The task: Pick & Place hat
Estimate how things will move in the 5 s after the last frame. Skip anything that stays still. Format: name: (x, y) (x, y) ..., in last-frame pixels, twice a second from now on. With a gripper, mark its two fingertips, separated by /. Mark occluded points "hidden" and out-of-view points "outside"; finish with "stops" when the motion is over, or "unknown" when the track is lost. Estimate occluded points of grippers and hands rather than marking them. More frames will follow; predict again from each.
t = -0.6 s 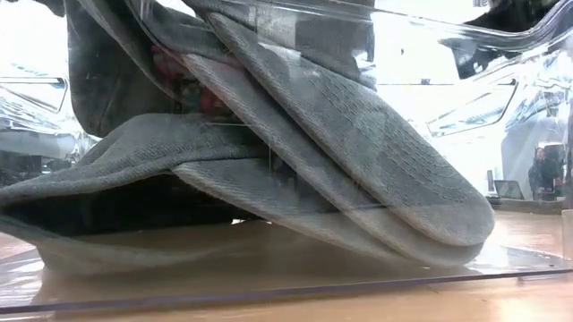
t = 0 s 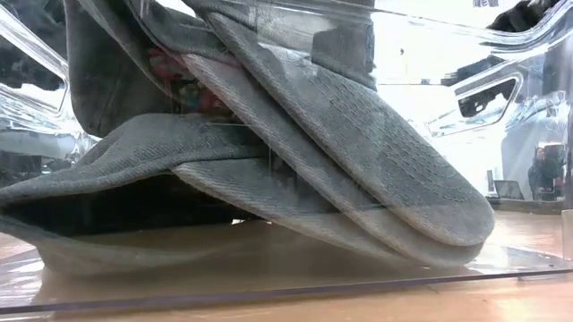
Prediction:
robot's right gripper: (443, 74)/(443, 74) (442, 91)/(442, 91) stops

